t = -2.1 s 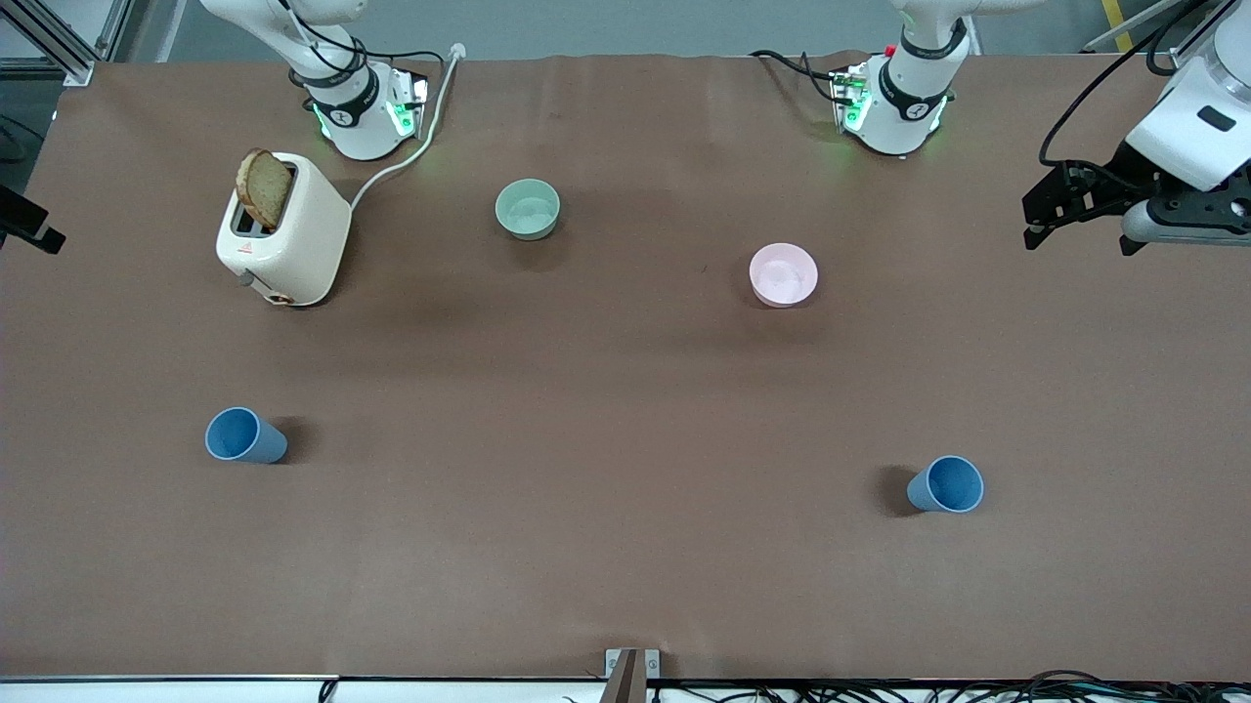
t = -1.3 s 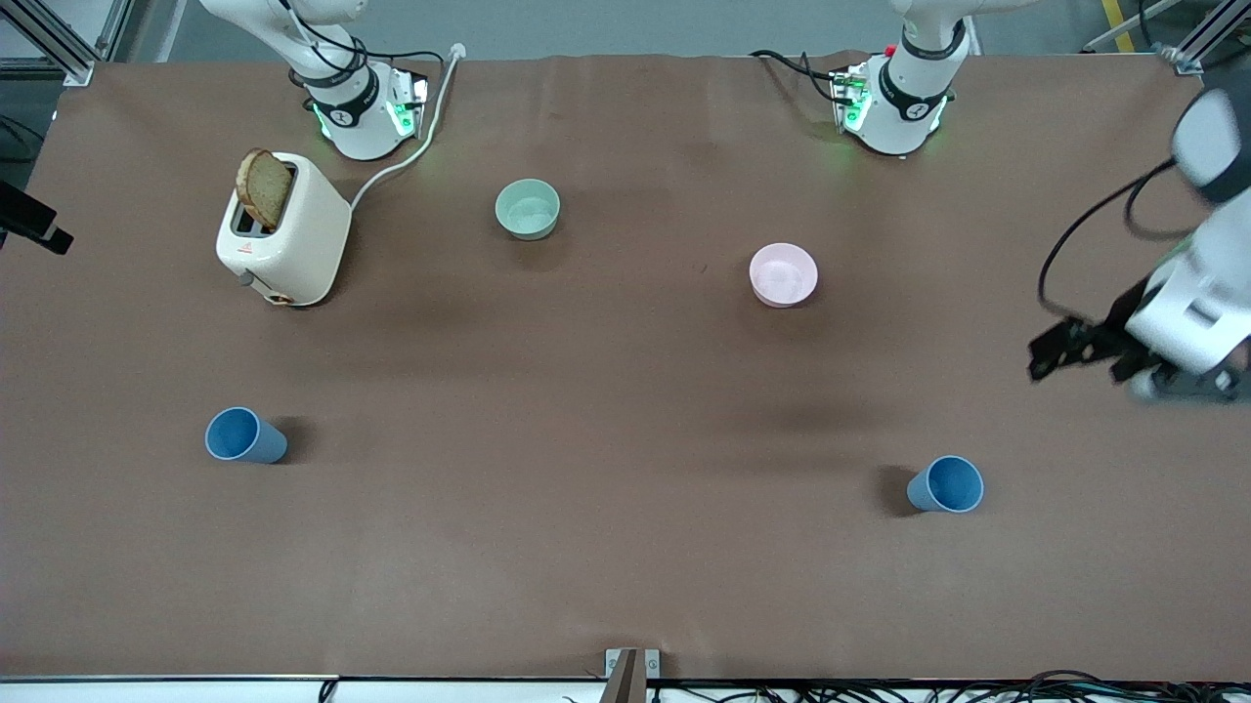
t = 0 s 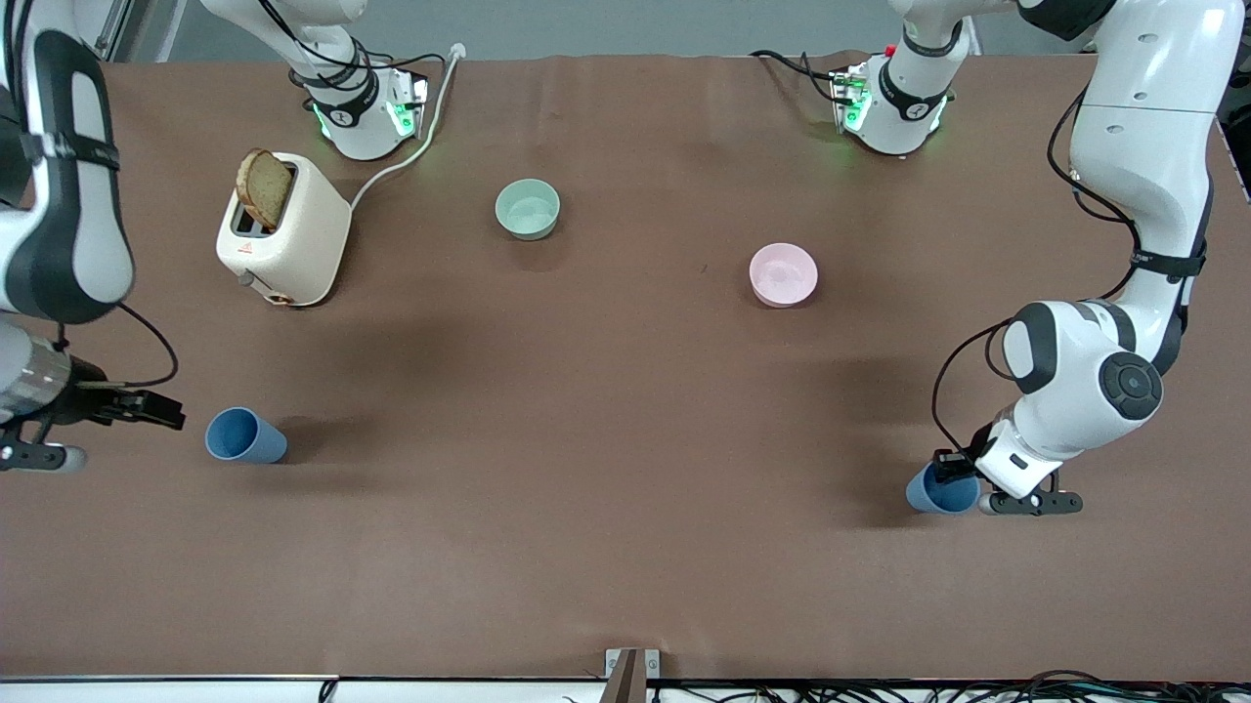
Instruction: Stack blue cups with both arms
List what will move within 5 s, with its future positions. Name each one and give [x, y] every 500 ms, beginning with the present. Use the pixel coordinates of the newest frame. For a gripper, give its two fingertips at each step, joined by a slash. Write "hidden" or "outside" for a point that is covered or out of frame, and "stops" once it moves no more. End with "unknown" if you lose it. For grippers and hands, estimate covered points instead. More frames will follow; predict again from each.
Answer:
blue cup: [942, 488] [892, 474] [729, 422] [616, 369] [624, 377] stops
blue cup: [244, 435] [244, 435] [244, 435] [242, 436] [238, 440] [370, 417] [497, 384] [598, 351] [624, 358] stops
robot's left gripper: [937, 478]/[959, 478] [919, 478]/[921, 478] [741, 419]/[743, 418] [630, 361]/[632, 360] [642, 369]/[644, 368] [635, 378]/[656, 369] [714, 400]/[772, 373] [896, 331]/[977, 320] [993, 275]/[1083, 278] [1008, 250]/[1090, 255] [1009, 249]/[1094, 253]
robot's right gripper: [112, 419]/[177, 423] [157, 431]/[215, 431] [189, 436]/[234, 435] [216, 438]/[219, 438] [202, 444]/[205, 444] [333, 423]/[337, 423] [487, 375]/[490, 375] [585, 352]/[587, 353] [599, 358]/[602, 358] [596, 362]/[598, 363] [597, 368]/[600, 368]

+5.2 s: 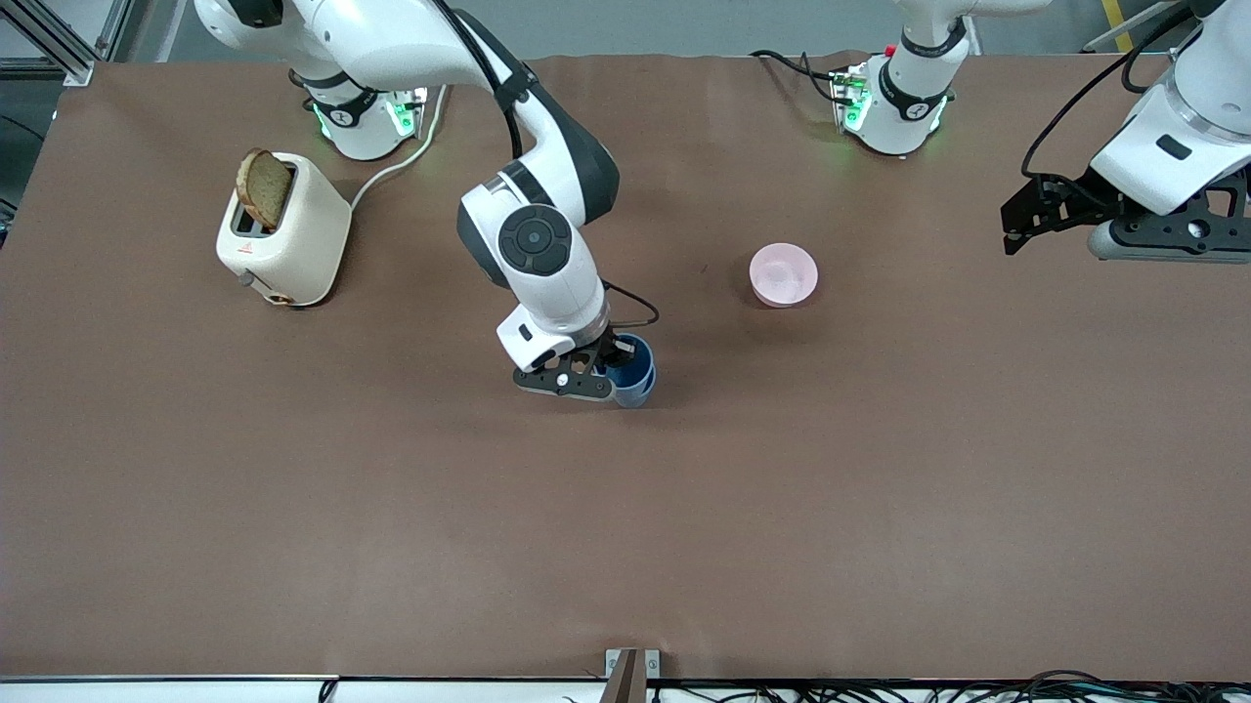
robot's right gripper: [598, 367]/[601, 367] [599, 367]/[602, 367] [602, 365]/[604, 365] [605, 357]/[608, 357] [603, 357]/[605, 357] [597, 357]/[614, 359] [515, 385]/[565, 396] [218, 382]/[287, 408] [47, 301]/[117, 328] outside/[34, 255] outside/[50, 248]

